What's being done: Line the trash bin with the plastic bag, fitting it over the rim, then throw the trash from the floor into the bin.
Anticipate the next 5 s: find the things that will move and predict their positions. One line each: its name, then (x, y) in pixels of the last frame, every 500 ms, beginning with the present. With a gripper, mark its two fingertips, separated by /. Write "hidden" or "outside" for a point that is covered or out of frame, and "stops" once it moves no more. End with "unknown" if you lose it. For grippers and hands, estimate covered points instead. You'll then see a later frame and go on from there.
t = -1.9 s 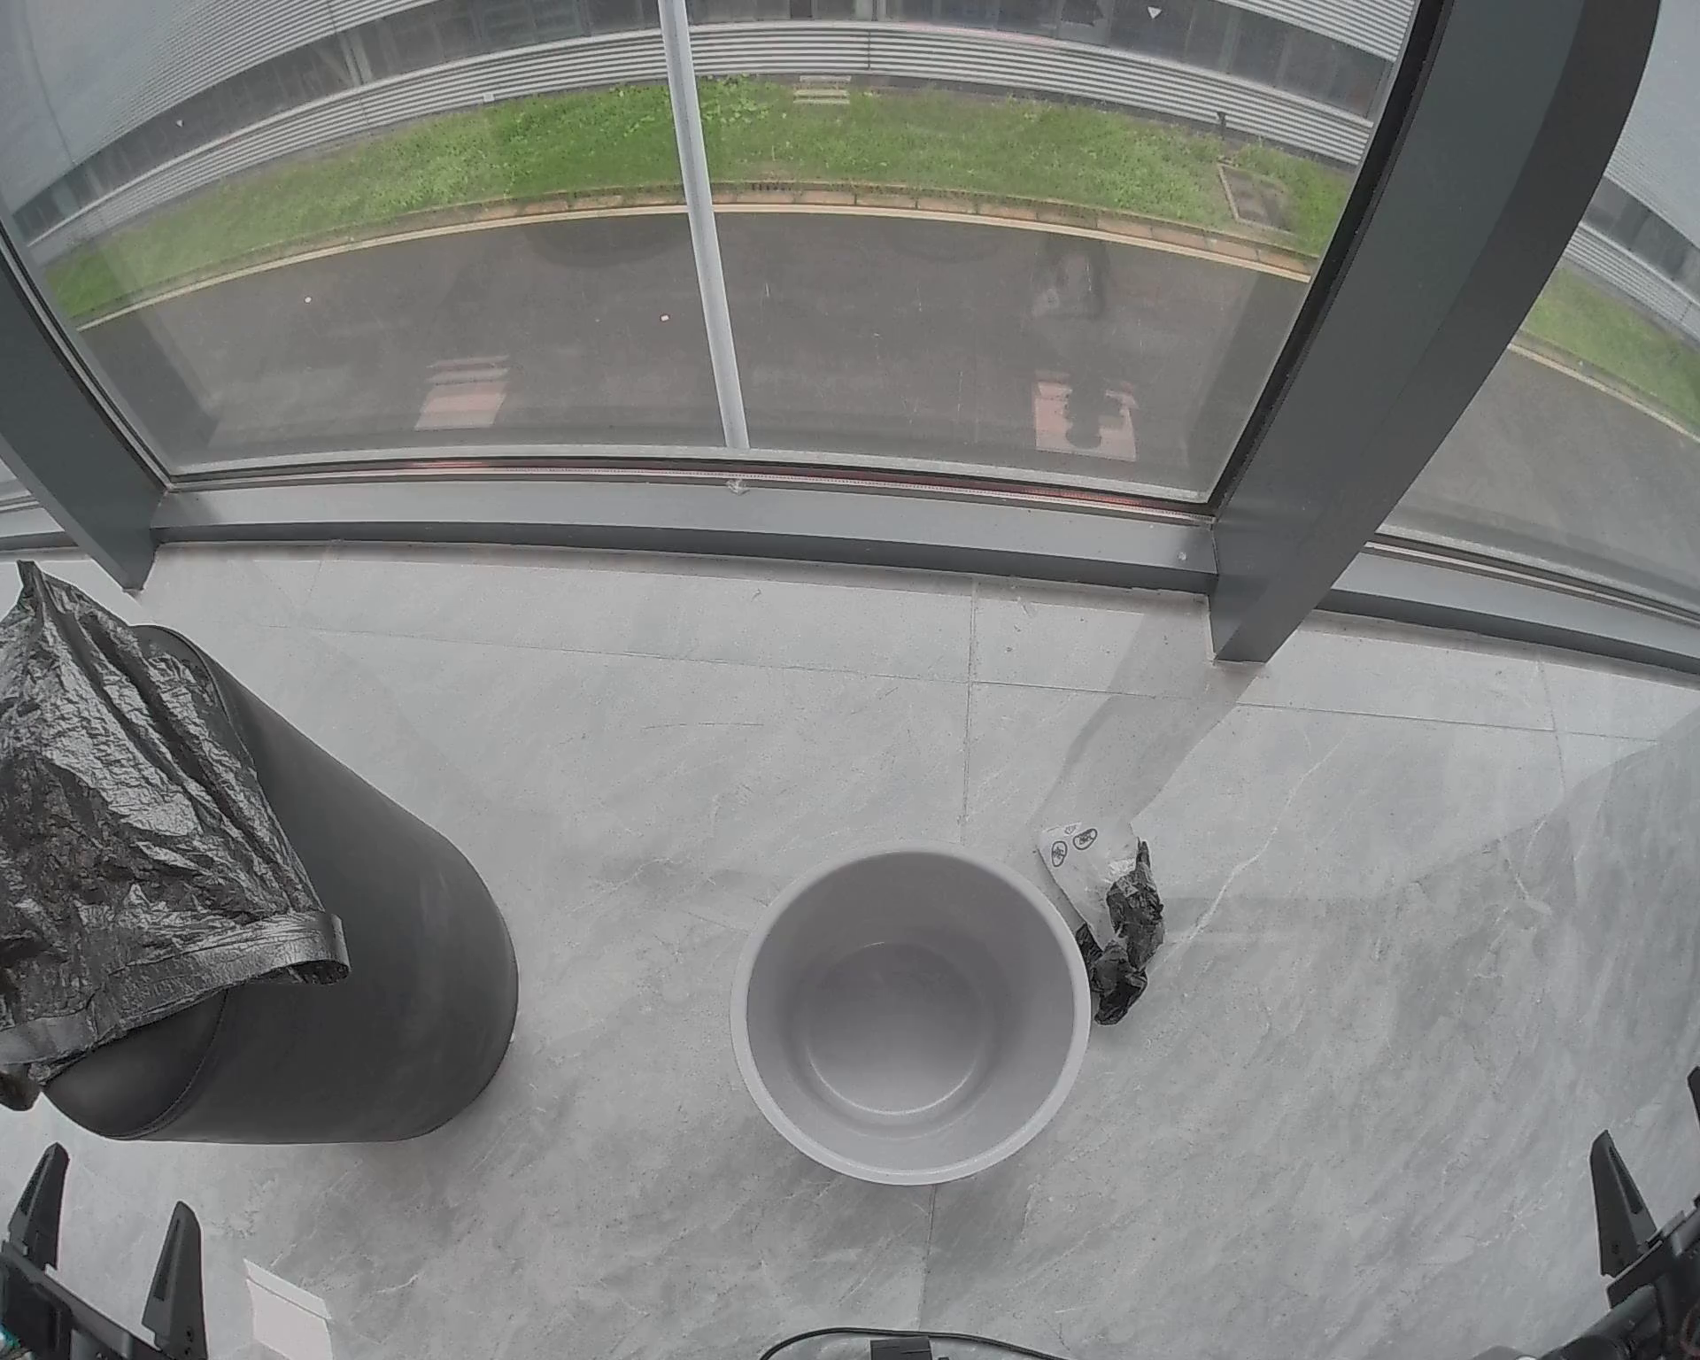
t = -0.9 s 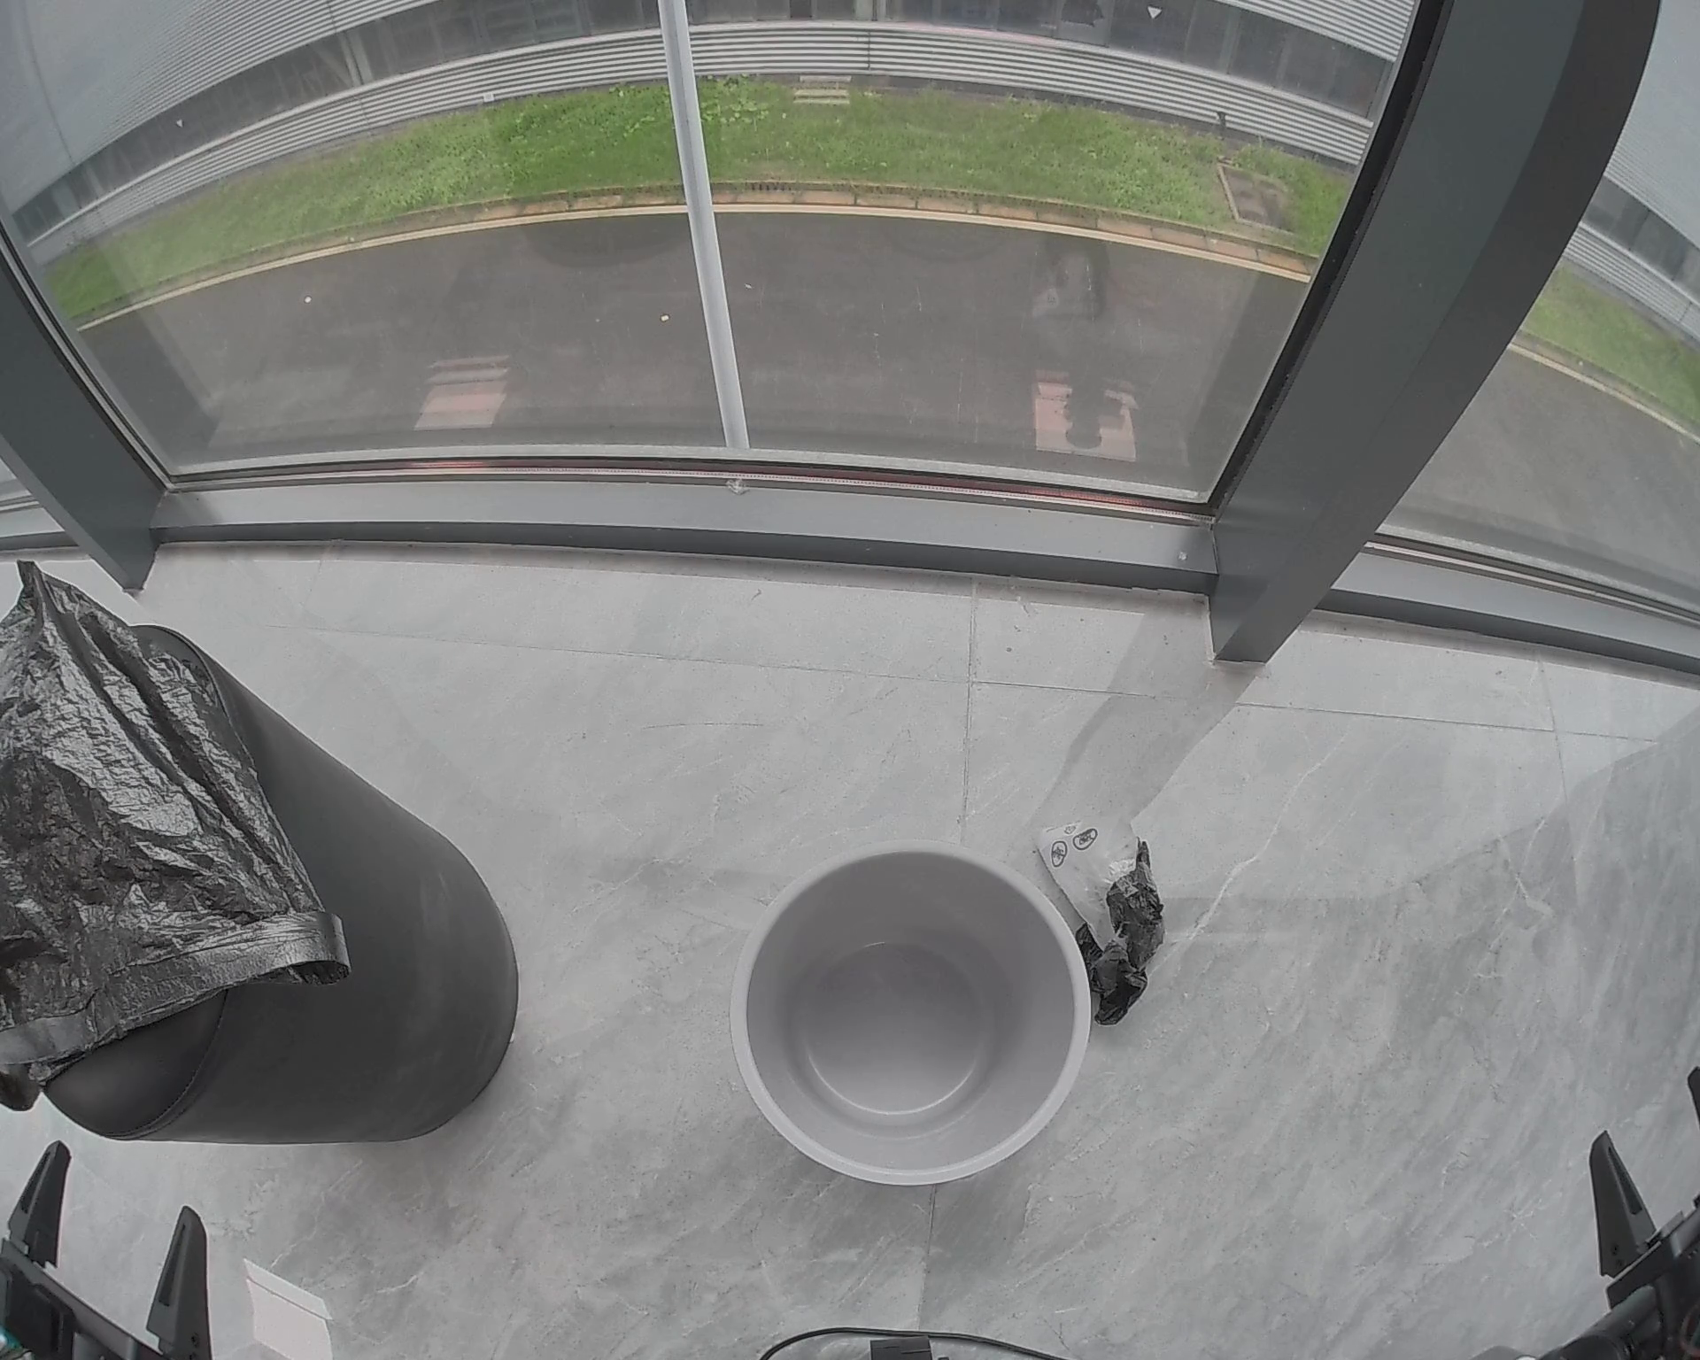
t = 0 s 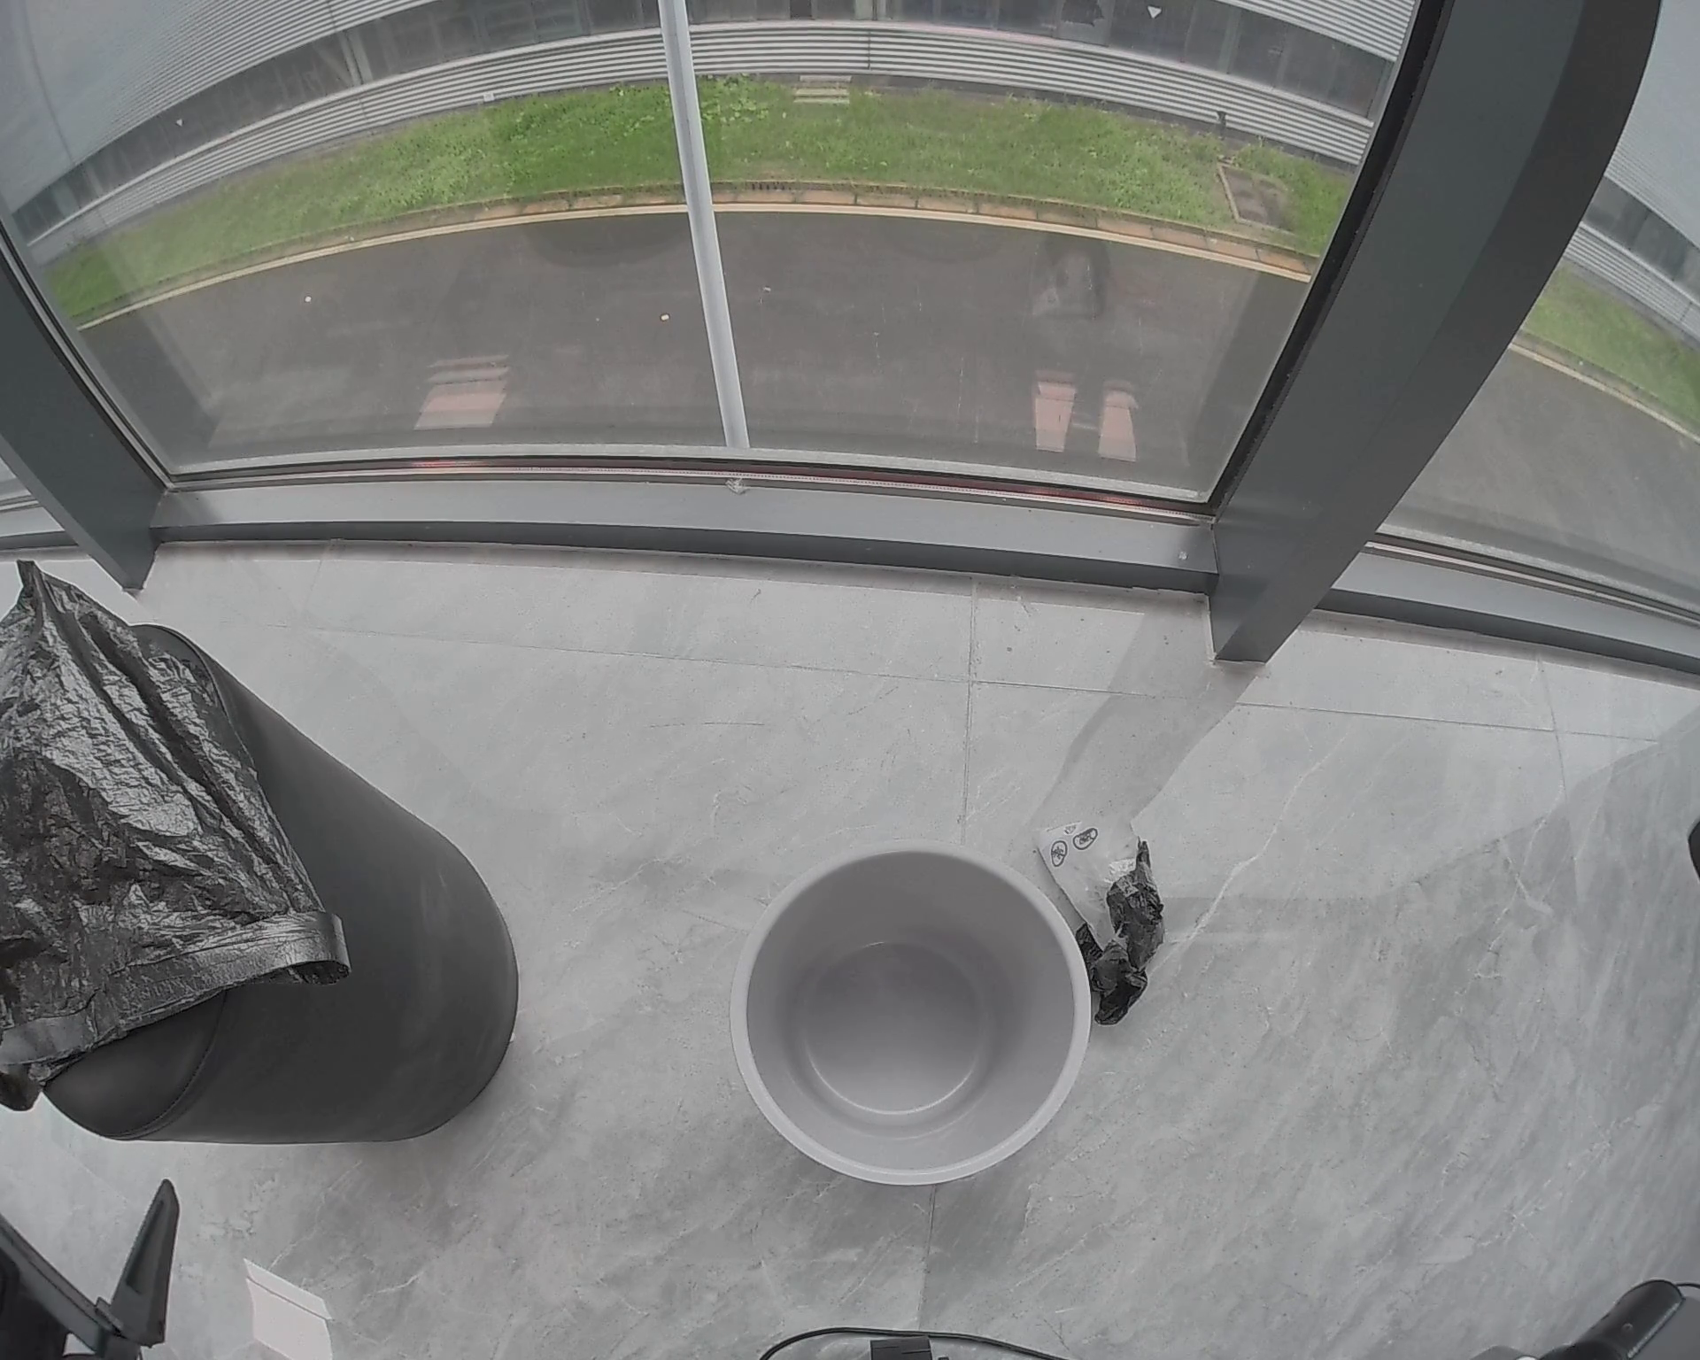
black plastic bag: (127, 845) (127, 845) (127, 845) (127, 845) (127, 845) (127, 845) (129, 838) (130, 834) (127, 826) (120, 807) (113, 788)
robot's left gripper: (11, 1033)/(172, 1184) (66, 1010)/(203, 1182) (127, 916)/(247, 1095) (170, 855)/(290, 1027) (188, 889)/(301, 1058) (194, 849)/(303, 1018) (224, 785)/(336, 948) (239, 797)/(339, 956) (206, 756)/(314, 909) (224, 792)/(288, 878) (219, 778)/(224, 783)
robot's right gripper: outside (1575, 762)/(1640, 725) (1538, 822)/(1609, 778) (1532, 837)/(1605, 791) (1530, 845)/(1602, 798) (1533, 845)/(1605, 797) (1530, 848)/(1603, 801) stops

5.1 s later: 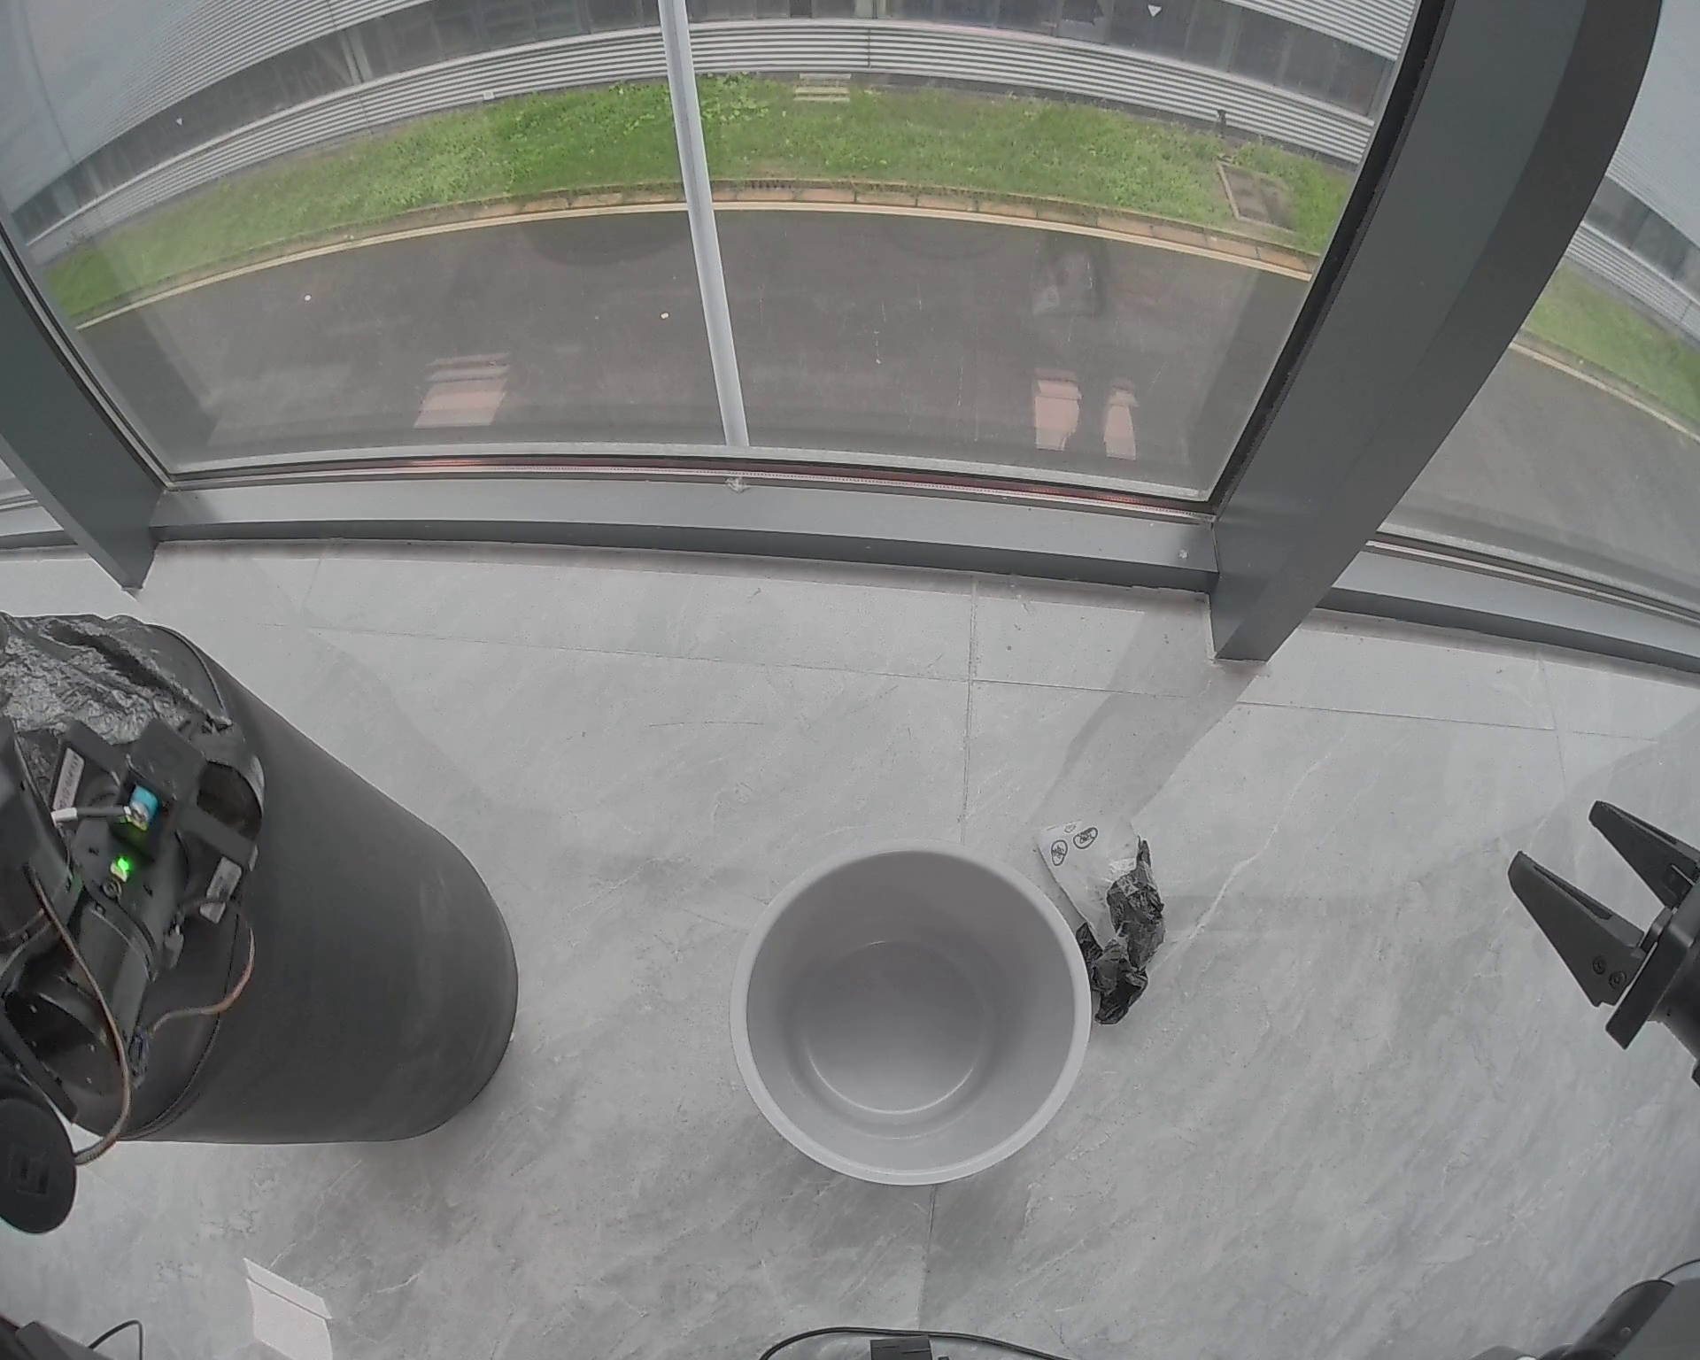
black plastic bag: (112, 784) (131, 766) (150, 747) (198, 694) (252, 632) (415, 554) (561, 488) (642, 474) (691, 459) (685, 444) (663, 437)
robot's left gripper: (208, 734)/(214, 739) (144, 531)/(150, 529) (268, 541)/(271, 534) (286, 556)/(282, 544) (263, 437)/(257, 422) (402, 286)/(396, 269) (607, 224)/(604, 208) (758, 203)/(757, 185) (787, 191)/(786, 174) (781, 181)/(780, 163) (760, 172)/(758, 154)
robot's right gripper: (1523, 863)/(1597, 815) (1515, 881)/(1590, 829) (1496, 915)/(1570, 850) (1477, 956)/(1550, 877) (1466, 918)/(1529, 854) (1319, 749)/(1433, 728) (950, 828)/(1135, 764) (715, 955)/(924, 871) (677, 949)/(866, 872) (676, 886)/(859, 819) (764, 868)/(771, 866)

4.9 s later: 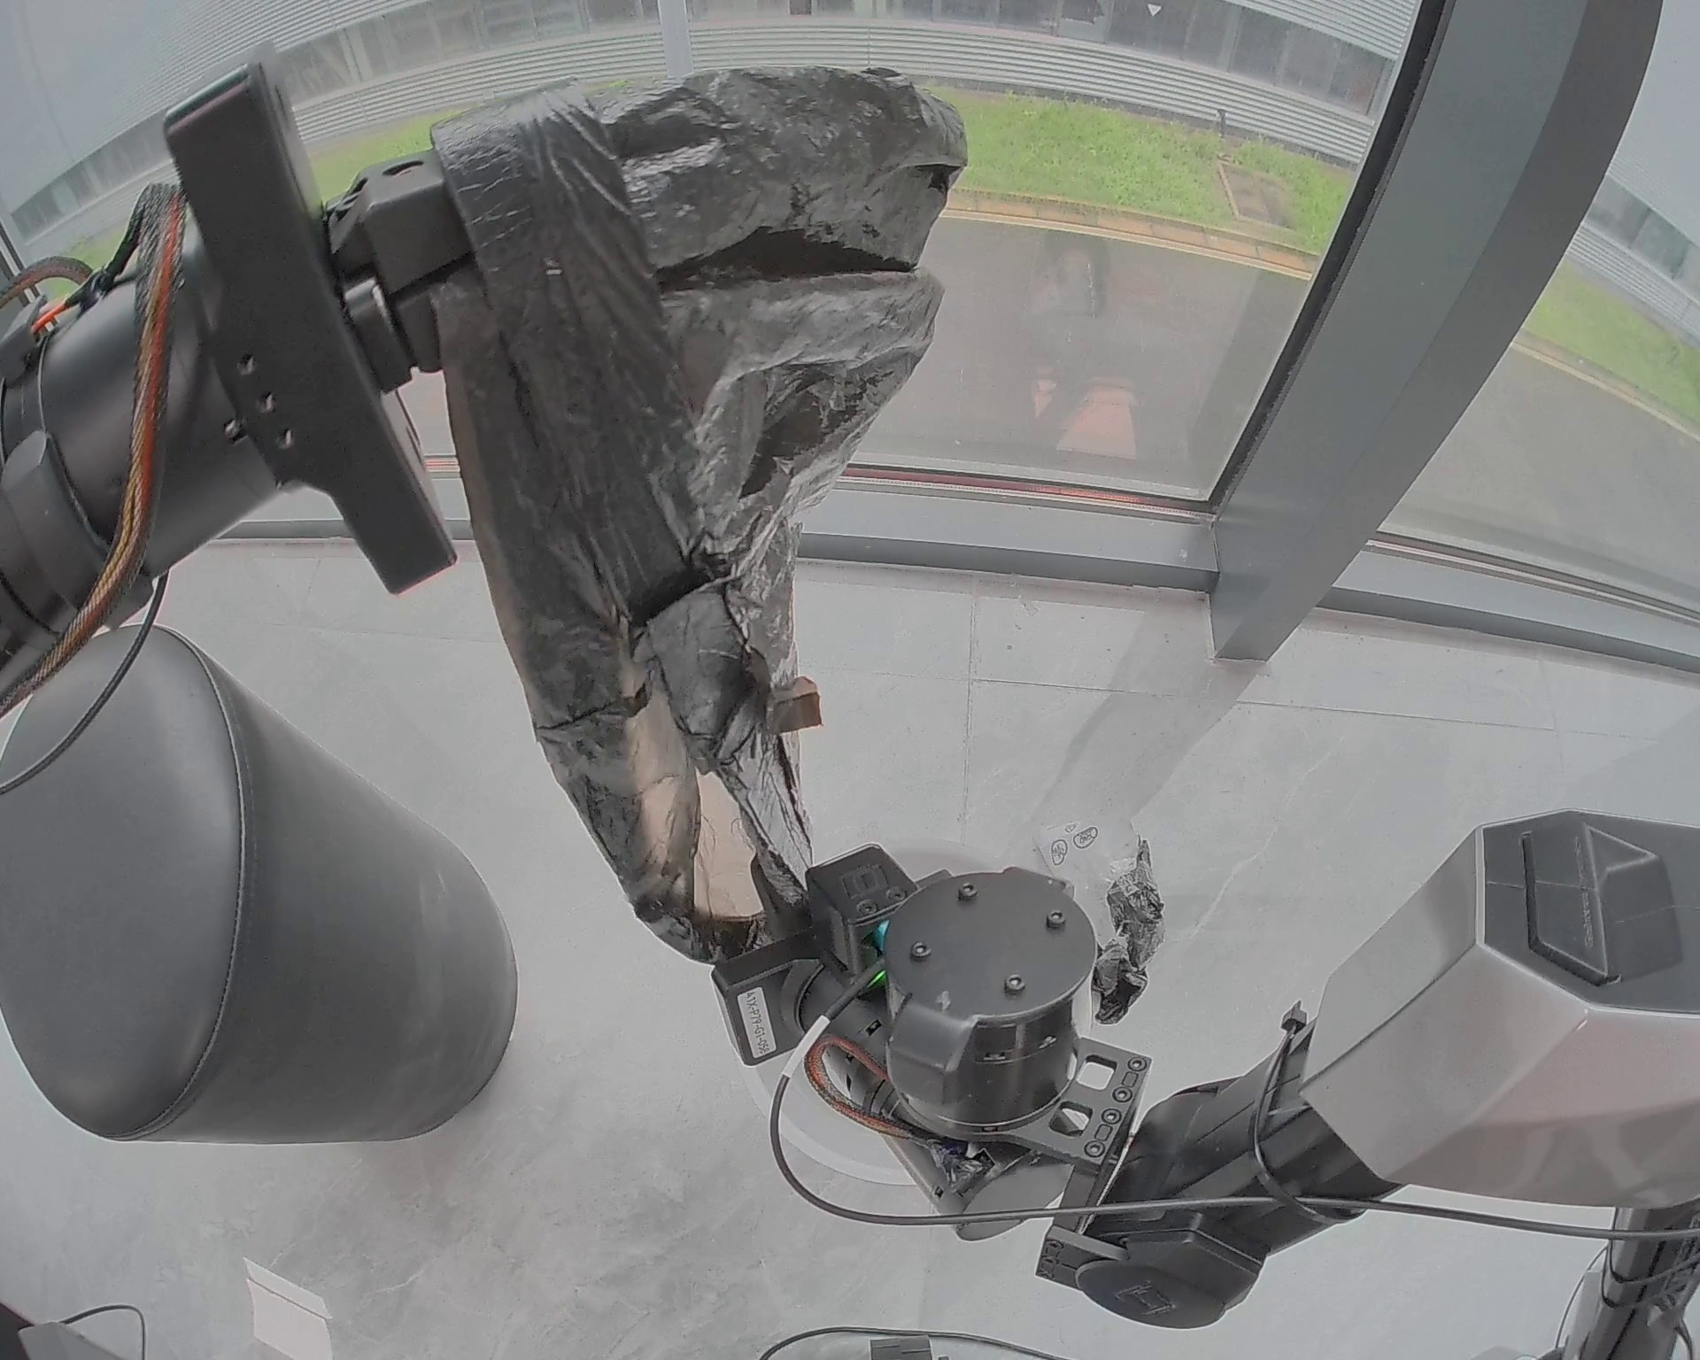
black plastic bag: (664, 433) (659, 452) (702, 664) (755, 847) (796, 947) (794, 992) (793, 1036) (806, 1052) (842, 1025) (847, 995) (855, 978)
robot's left gripper: (764, 172)/(763, 154) (741, 167)/(740, 149) (721, 369)/(721, 354) (746, 588)/(747, 578) (795, 738)/(798, 729) (756, 846)/(758, 839) (734, 875)/(737, 868) (726, 860)/(729, 854) (777, 863)/(780, 857) (799, 861)/(801, 856) (814, 839)/(817, 834)
robot's right gripper: (762, 868)/(772, 863) (781, 898)/(788, 895) (860, 1053)/(865, 1048) (882, 1124)/(887, 1119) (946, 1234)/(949, 1228) (939, 1290)/(940, 1284) (914, 1310)/(916, 1304) (927, 1243)/(929, 1238) (930, 1168)/(933, 1164) (936, 1116)/(939, 1113) (929, 1067)/(933, 1064)

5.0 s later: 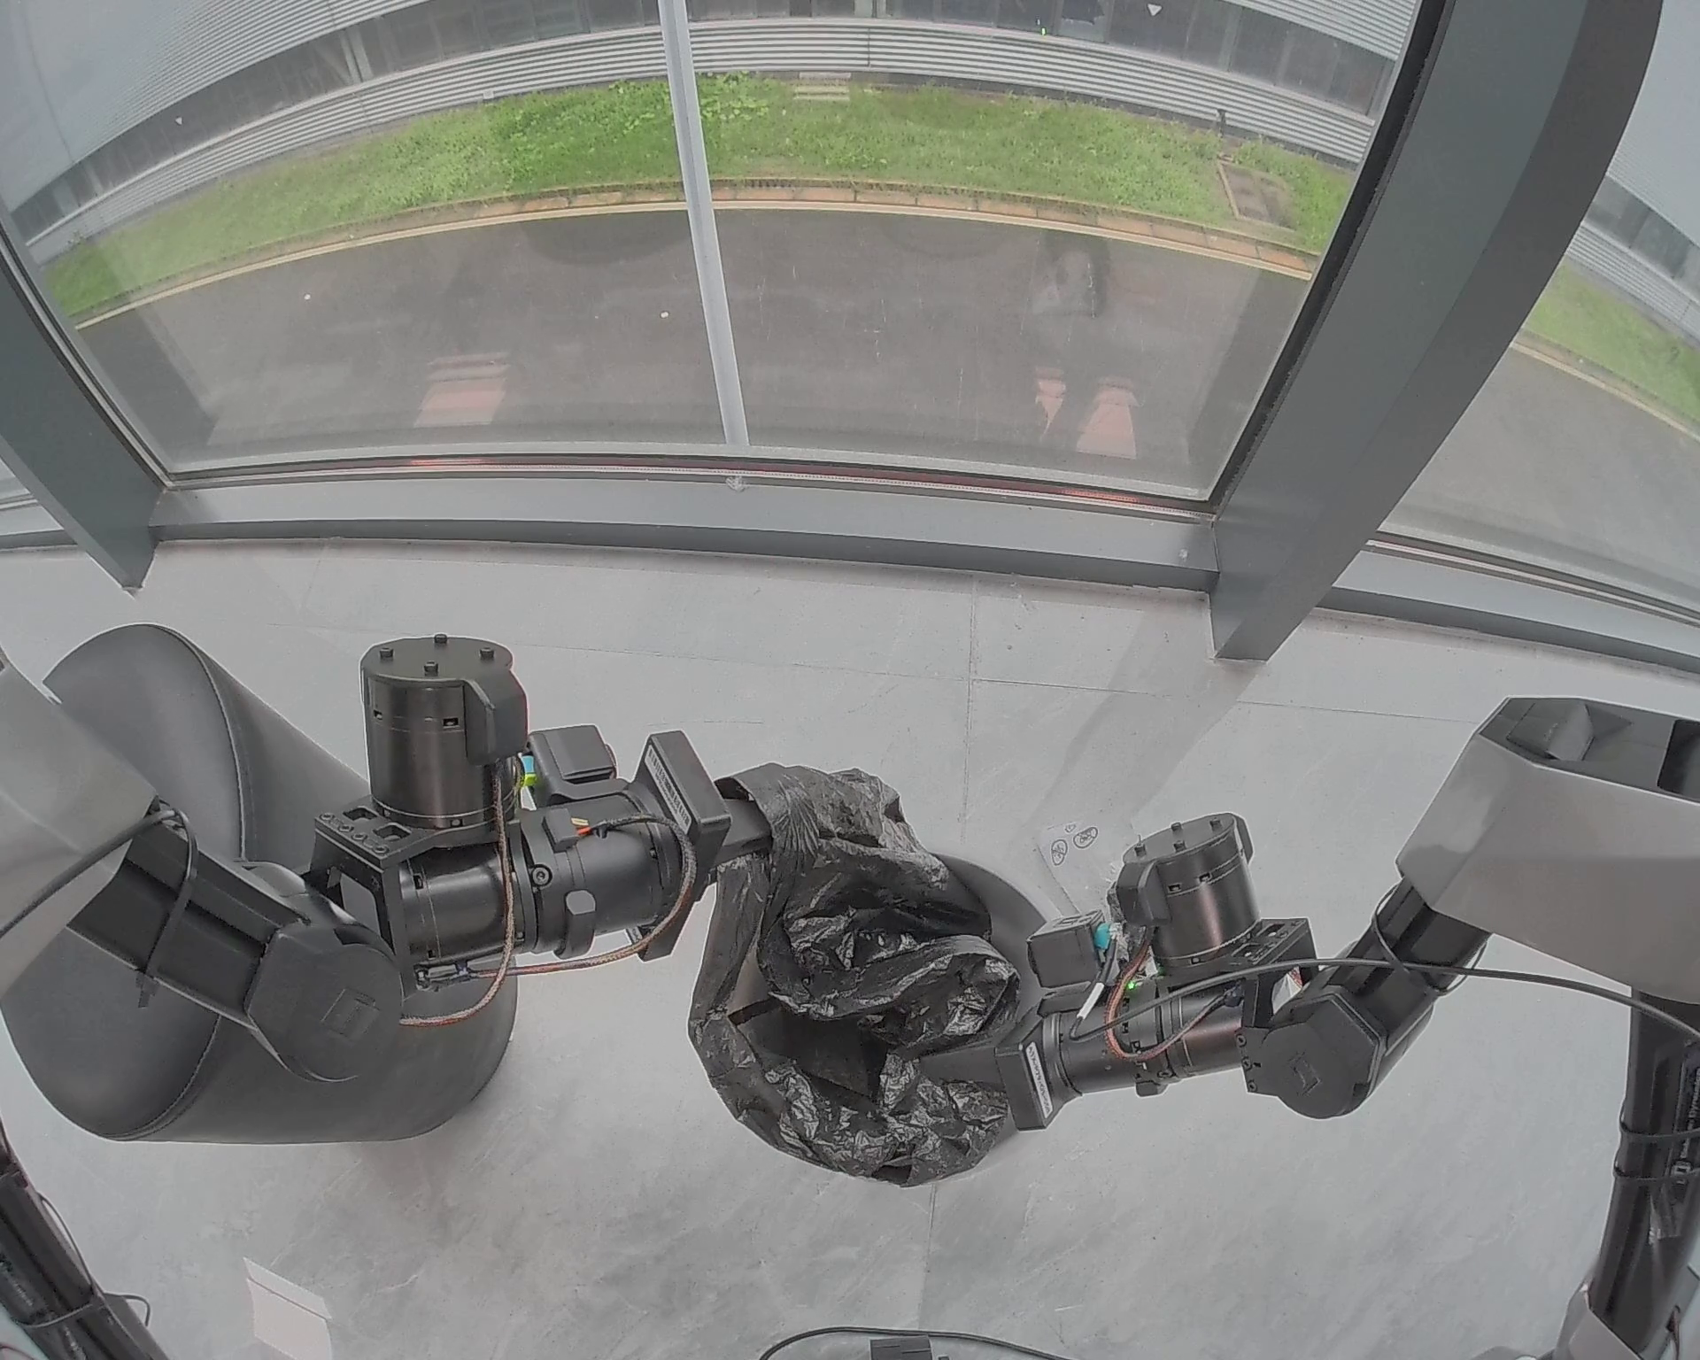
black plastic bag: (855, 978) (869, 1007) (885, 1047) (888, 1047) (892, 1047) (895, 1047) (897, 1045) stops
robot's left gripper: (814, 839)/(817, 834) (825, 869)/(828, 864) (834, 915)/(837, 910) (851, 949)/(854, 945) (849, 961)/(853, 957) (849, 958)/(853, 954) (848, 951)/(851, 946) (845, 945)/(849, 941) stops
robot's right gripper: (929, 1067)/(933, 1064) (956, 1104)/(959, 1101) (1005, 1149)/(1008, 1146) (1022, 1143)/(1025, 1140) (1039, 1149)/(1043, 1145) (1014, 1163)/(1093, 1097) (1030, 1036)/(1122, 963) (862, 1064)/(988, 967) (835, 1061)/(966, 970) (879, 998)/(1018, 926) (939, 947)/(1080, 883)

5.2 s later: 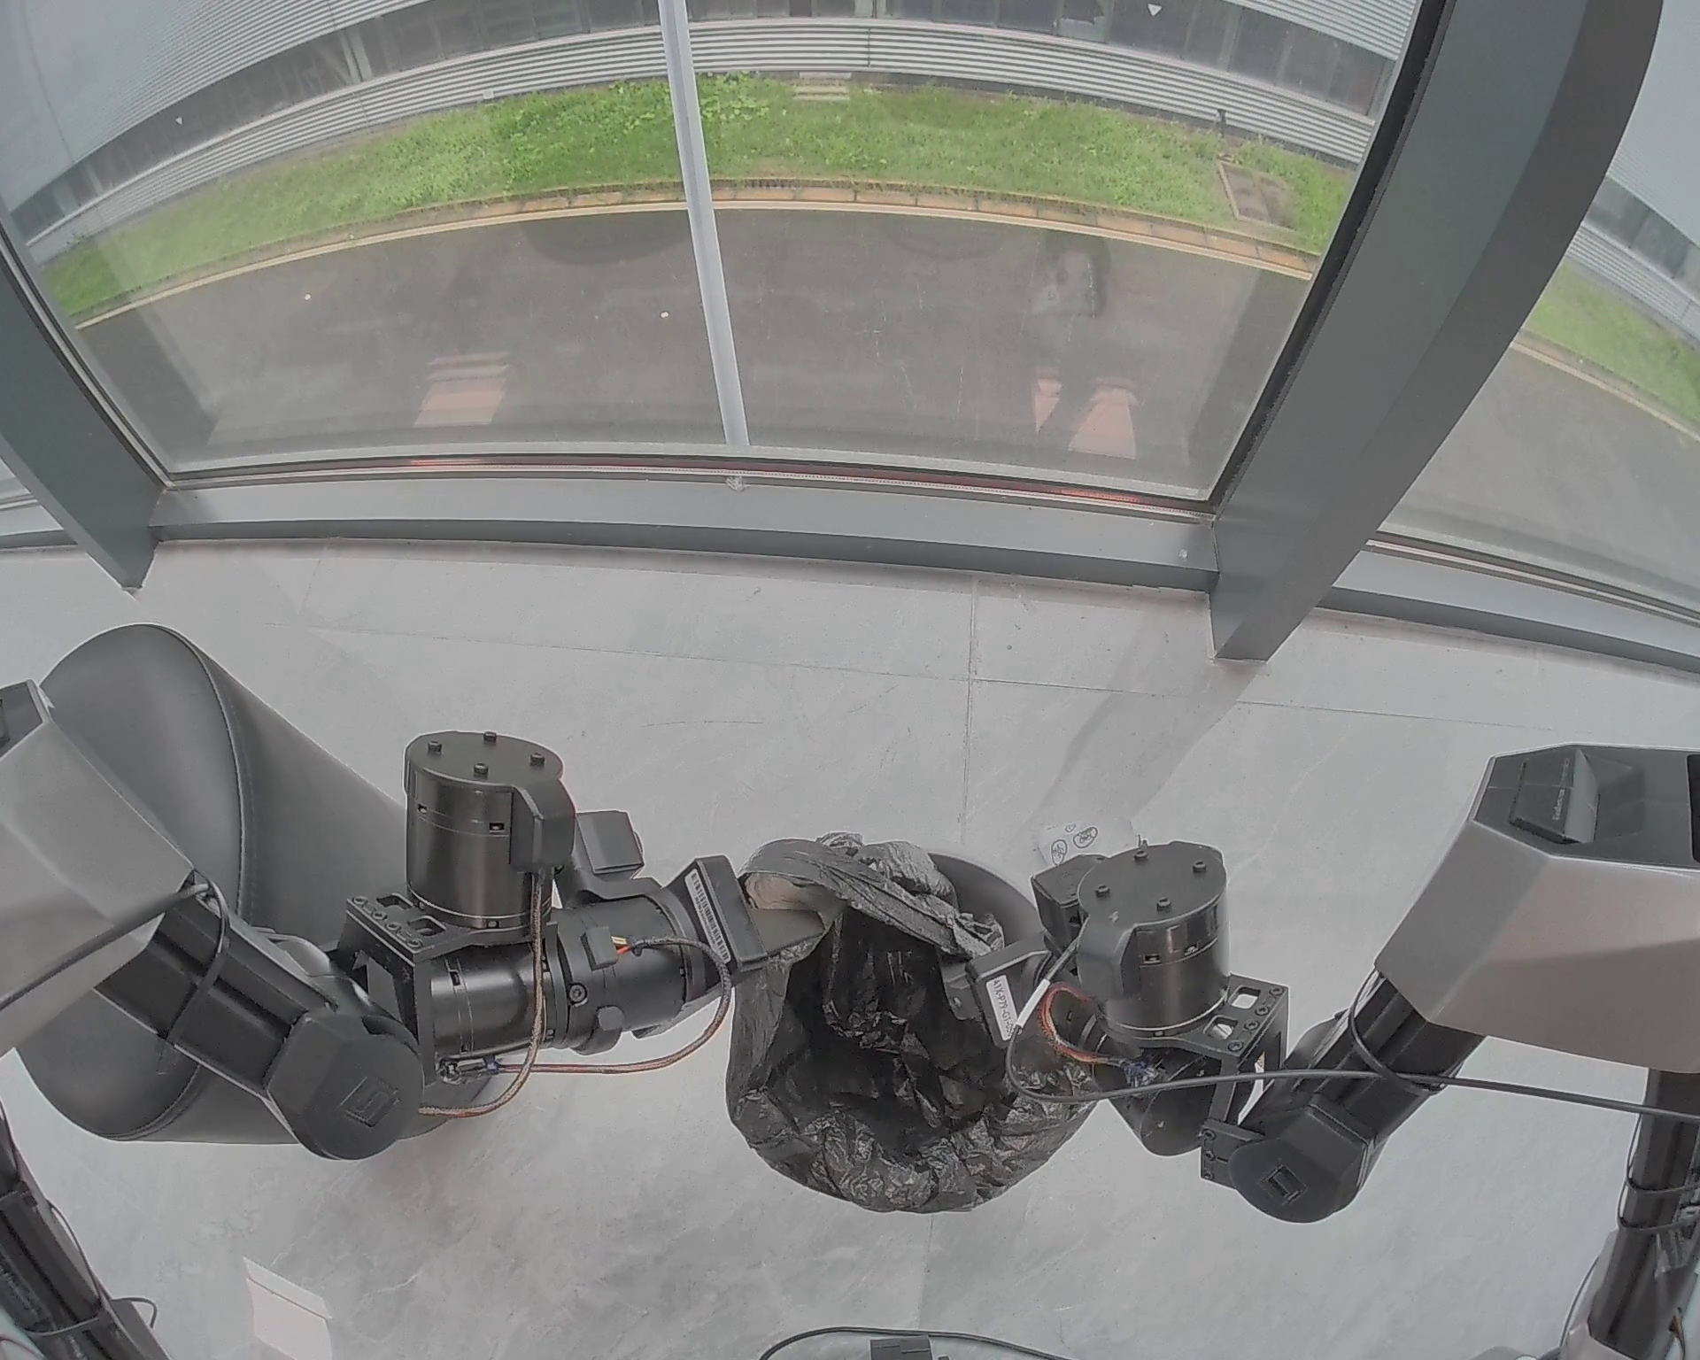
black plastic bag: (898, 1031) (896, 1028) (895, 1022) (892, 1014) (893, 1009) (895, 999) (894, 999) (900, 998) stops
robot's left gripper: (817, 941)/(821, 938) (788, 966)/(793, 966) (782, 943)/(787, 944) (753, 942)/(757, 943) (749, 930)/(754, 932) (753, 909)/(758, 910) (734, 901)/(754, 905) (685, 875)/(794, 894) (661, 854)/(771, 867) (651, 871)/(757, 882) (655, 883)/(760, 892)
robot's right gripper: (946, 933)/(1088, 870) (963, 881)/(1105, 830) (977, 856)/(1116, 814) (974, 840)/(1112, 804) (996, 835)/(1130, 803) (994, 822)/(1125, 795) (1002, 822)/(1132, 797) (1003, 818)/(1133, 794) (1001, 812)/(1132, 788) (1006, 807)/(1135, 785) (1017, 806)/(1143, 789)

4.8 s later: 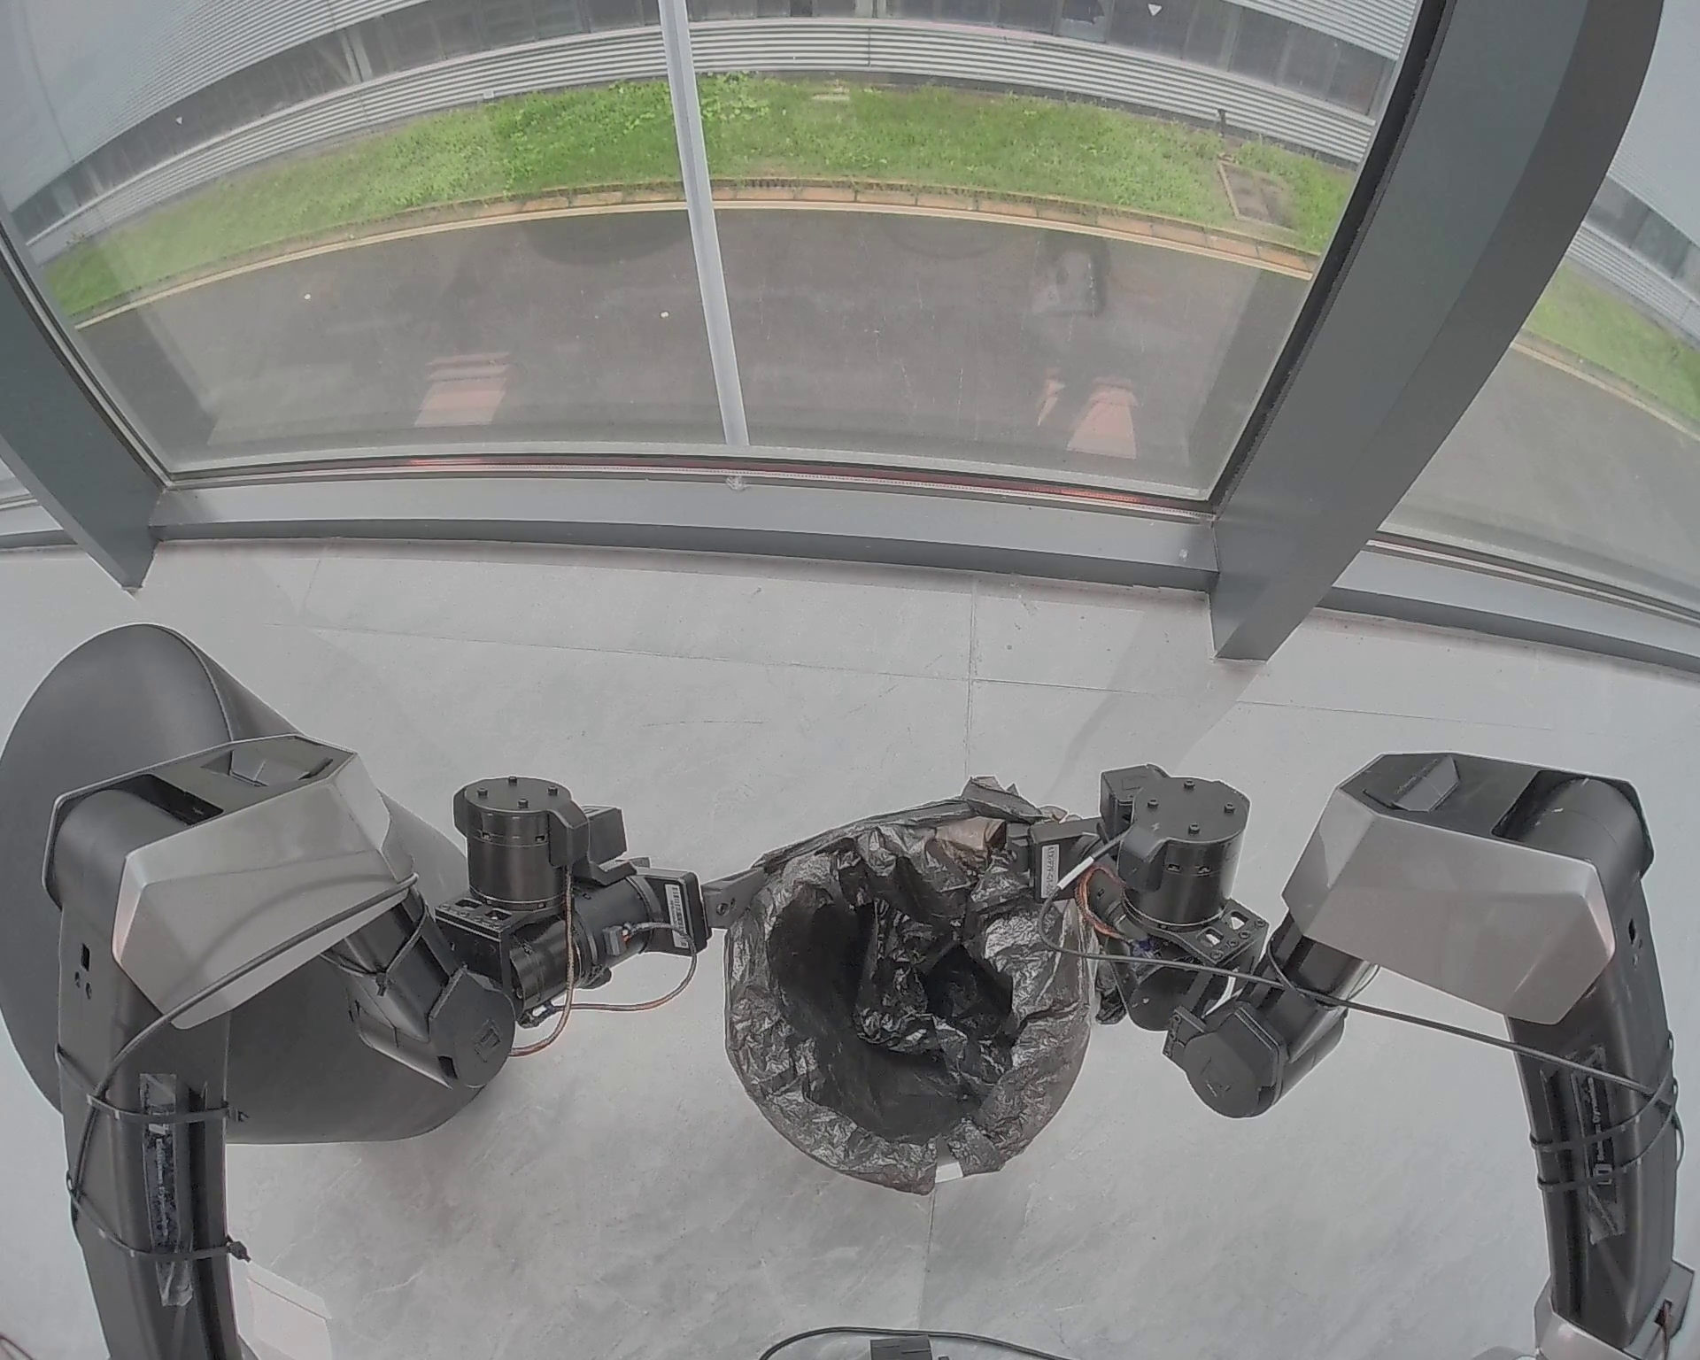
black plastic bag: (908, 988) (907, 996) (906, 996) (906, 994) (907, 995) (908, 996) (904, 1004) (898, 1013) (892, 1023) (895, 1023) (914, 1027)
robot's left gripper: (654, 878)/(759, 887) (656, 888)/(762, 898) (659, 886)/(765, 894) (659, 885)/(764, 893) (656, 877)/(762, 886) (652, 877)/(759, 886) (649, 877)/(757, 885) (640, 871)/(748, 877) (603, 860)/(710, 857) (598, 886)/(704, 882) (604, 893)/(709, 890)
robot's right gripper: (1019, 797)/(1146, 779) (1020, 816)/(1145, 799) (1024, 794)/(1151, 780) (1013, 814)/(1143, 794) (1007, 793)/(1140, 775) (1012, 799)/(1146, 779) (1007, 869)/(1137, 851) (966, 895)/(1102, 868) (932, 911)/(1070, 876) (964, 899)/(1094, 870) (961, 922)/(1086, 891)

